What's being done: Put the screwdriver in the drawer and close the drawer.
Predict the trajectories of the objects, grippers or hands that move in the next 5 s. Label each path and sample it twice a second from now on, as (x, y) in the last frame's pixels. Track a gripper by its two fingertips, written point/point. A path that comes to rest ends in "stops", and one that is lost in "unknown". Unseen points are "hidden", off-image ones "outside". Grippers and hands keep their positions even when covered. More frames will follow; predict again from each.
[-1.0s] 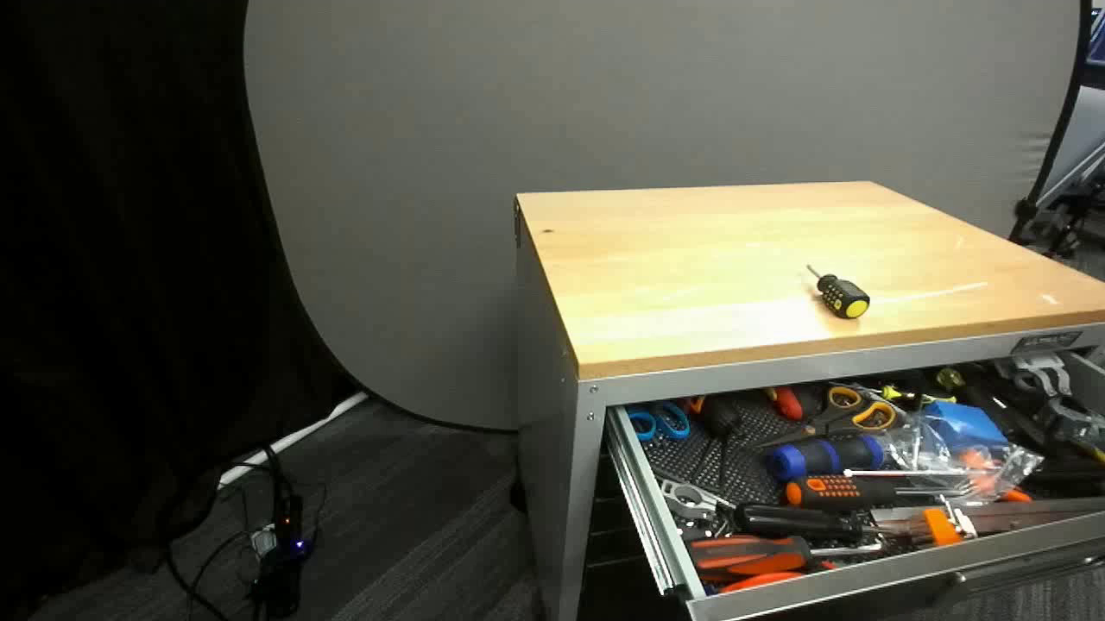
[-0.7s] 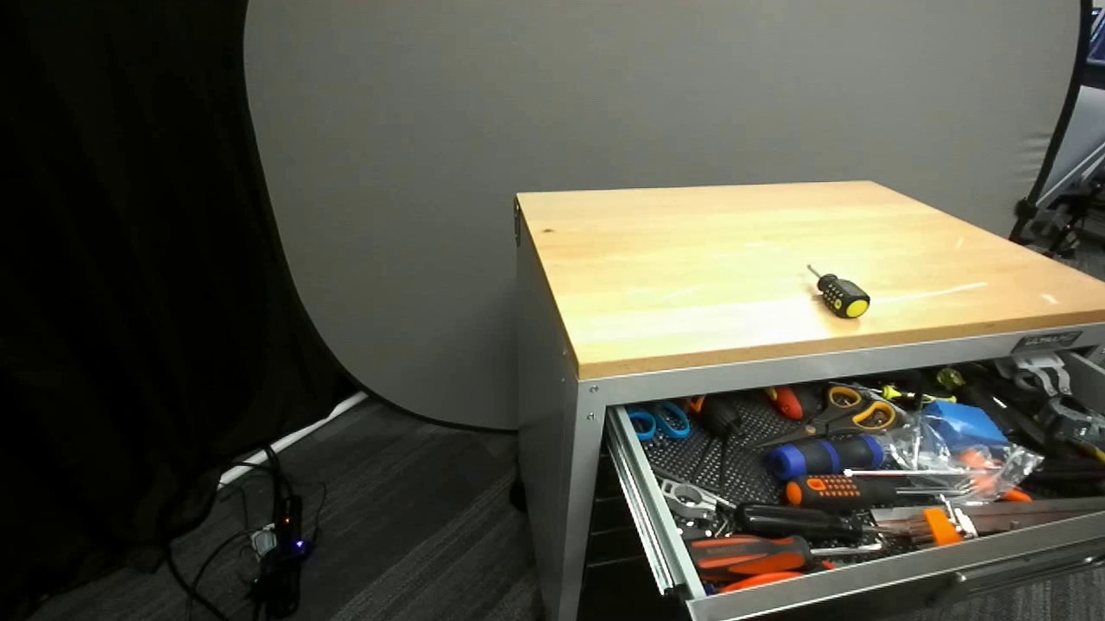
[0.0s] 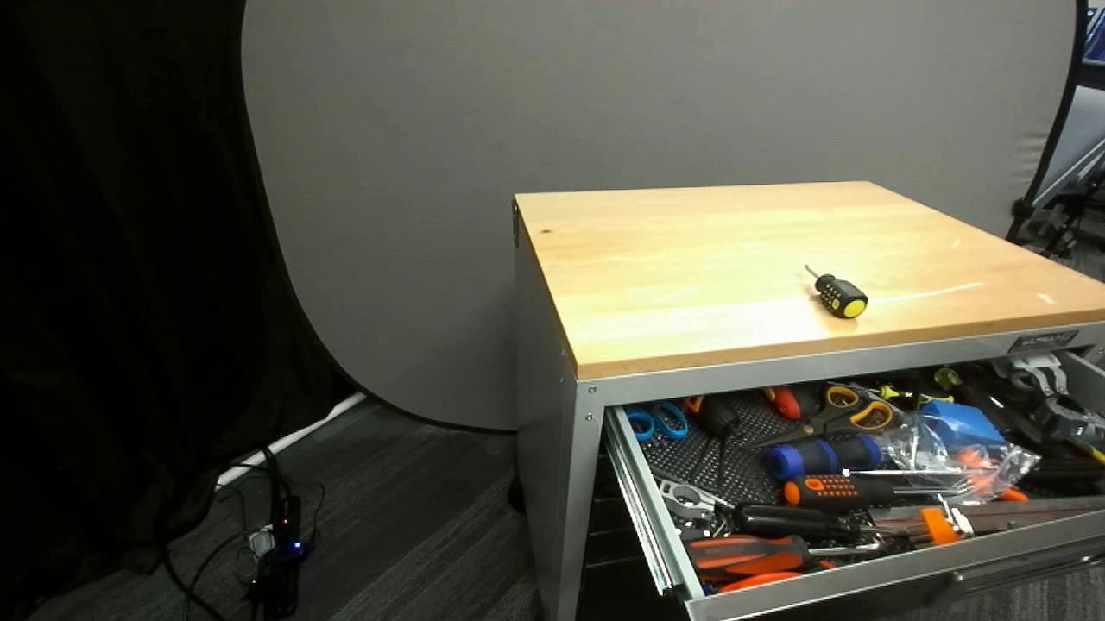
stubby black and yellow screwdriver: (841, 295) (841, 295) (841, 295) (841, 295) (841, 295) (841, 295) (841, 295) (844, 296) (850, 297) (940, 337) (968, 381)
gripper: outside outside (1010, 295)/(931, 315) (926, 286)/(853, 298) (901, 275)/(830, 283) (903, 274)/(830, 282) (892, 316)/(819, 324) (884, 316)/(829, 322) (870, 316)/(840, 319) (958, 343)/(923, 348) (1044, 427)/(1005, 432)

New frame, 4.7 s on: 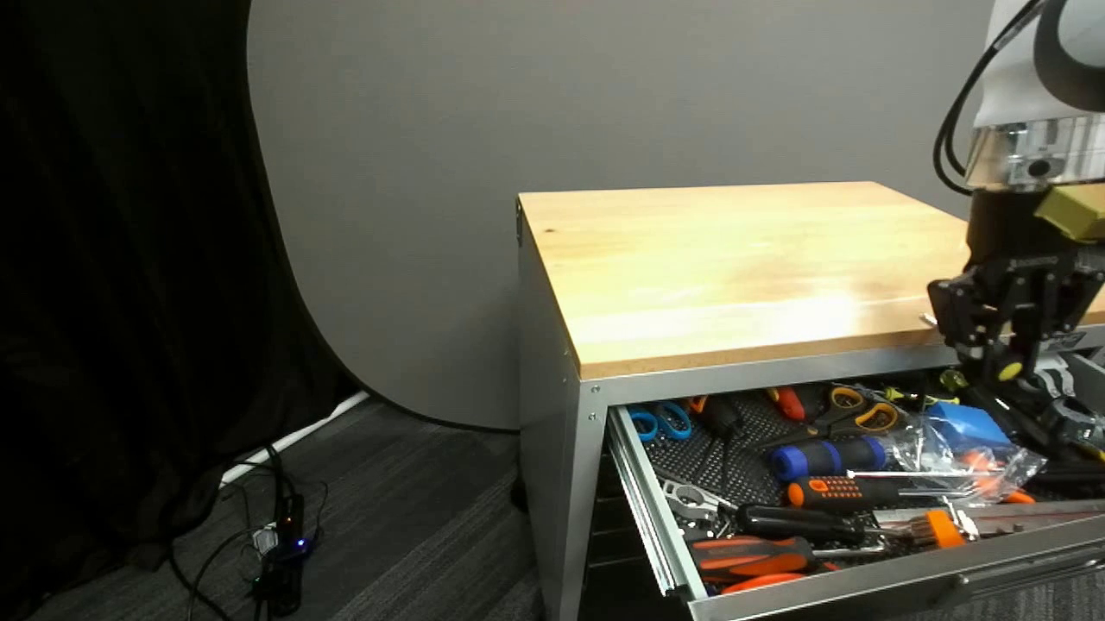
stubby black and yellow screwdriver: (981, 355) (962, 394) (943, 433) (936, 448) (936, 448) (913, 427) (875, 395) (853, 379) hidden hidden hidden
metal tool drawer with black front: (881, 488) (881, 488) (881, 488) (881, 488) (881, 488) (872, 474) (862, 454) (856, 435) (850, 419) stops
gripper: (1011, 372)/(974, 378) (1041, 440)/(1000, 445) outside/(1035, 473) outside outside outside (1036, 488)/(1032, 487) (972, 461)/(968, 460) (910, 426)/(906, 425) (870, 423)/(866, 423) (919, 413)/(878, 411)

